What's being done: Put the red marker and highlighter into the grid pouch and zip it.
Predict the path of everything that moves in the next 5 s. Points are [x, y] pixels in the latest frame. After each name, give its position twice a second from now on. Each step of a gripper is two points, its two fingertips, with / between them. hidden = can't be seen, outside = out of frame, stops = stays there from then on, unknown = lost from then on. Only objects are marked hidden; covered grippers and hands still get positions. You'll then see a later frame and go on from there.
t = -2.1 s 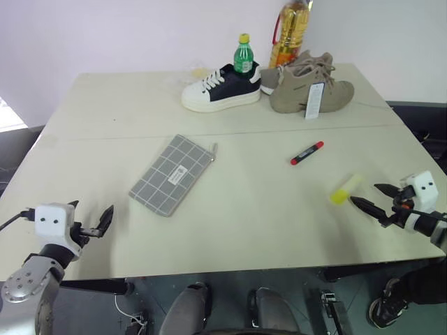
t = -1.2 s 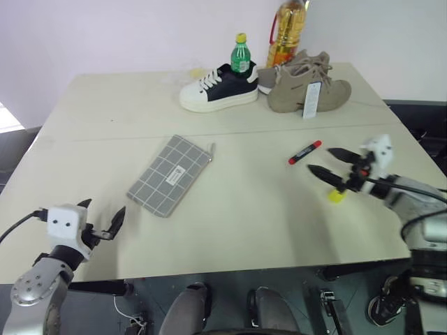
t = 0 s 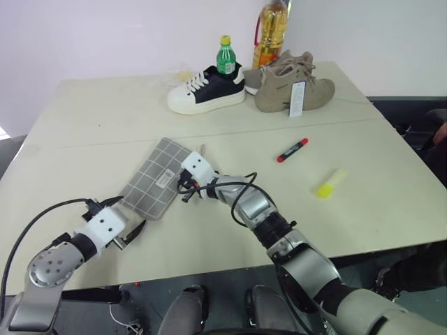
gray grid pouch: [159, 178] [160, 179] [174, 172] [190, 165] [204, 169] [213, 162] [235, 149] [225, 145] [218, 145] [222, 146] [226, 148]
red and black marker: [293, 150] [293, 150] [293, 150] [293, 149] [296, 150] [297, 150] [299, 151] [299, 151] [298, 151] [292, 147] [266, 127]
left gripper: [124, 197]/[146, 220] [145, 179]/[154, 214] [164, 181]/[166, 190] [177, 177]/[180, 178] [189, 181]/[192, 183] [199, 178]/[201, 180] [220, 169]/[223, 171] [209, 166]/[212, 168] [201, 167]/[204, 169] [206, 167]/[208, 169] [207, 167]/[210, 169]
right gripper: [177, 176]/[180, 174] [177, 177]/[180, 174] [202, 165]/[211, 154] [226, 152]/[242, 133] [228, 152]/[240, 139] [229, 155]/[232, 153] [223, 172]/[227, 165] [256, 164]/[267, 148] [292, 149]/[305, 154] [289, 148]/[296, 147] [270, 133]/[273, 126]

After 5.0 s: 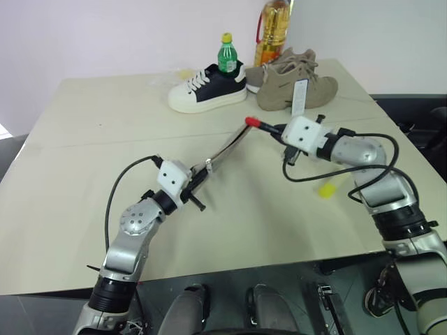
gray grid pouch: [226, 148] [226, 149] [231, 154] [240, 164] [248, 166] [254, 164] [261, 161] [255, 157] [250, 156] [257, 168] [251, 158]
red and black marker: [266, 127] [261, 135] [259, 149] [255, 166] [253, 172] hidden hidden hidden hidden hidden hidden
yellow highlighter: [333, 184] [337, 186] [339, 186] [339, 186] [339, 186] [338, 185] [338, 184] [316, 159] [282, 155] [279, 170] [267, 170]
left gripper: [207, 167]/[210, 169] [207, 167]/[210, 169] [210, 172]/[212, 174] [218, 180]/[220, 183] [225, 182]/[226, 185] [230, 179]/[232, 182] [236, 176]/[238, 179] [230, 173]/[232, 176] [226, 173]/[228, 176] [231, 182]/[233, 185] [228, 172]/[229, 174]
right gripper: [270, 133]/[273, 126] [265, 140]/[268, 133] [263, 151]/[264, 145] [253, 169]/[253, 158] [262, 182]/[262, 164] [295, 184]/[299, 175] [327, 186]/[336, 186] [316, 166]/[323, 162] [288, 163]/[290, 150] [281, 176]/[281, 160] [262, 175]/[270, 147]

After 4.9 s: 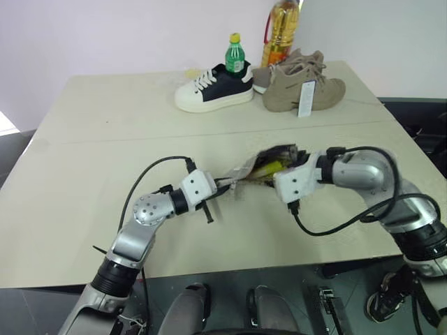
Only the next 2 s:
gray grid pouch: [258, 166] [232, 136] [239, 144] [238, 163] [235, 180]
left gripper: [231, 181]/[233, 184] [218, 145]/[221, 148] [223, 151]/[226, 154] [217, 165]/[222, 169] [187, 181]/[203, 196]
right gripper: [264, 183]/[269, 155] [250, 154]/[266, 131] [236, 156]/[241, 149] [281, 140]/[285, 134] [292, 176]/[301, 157]

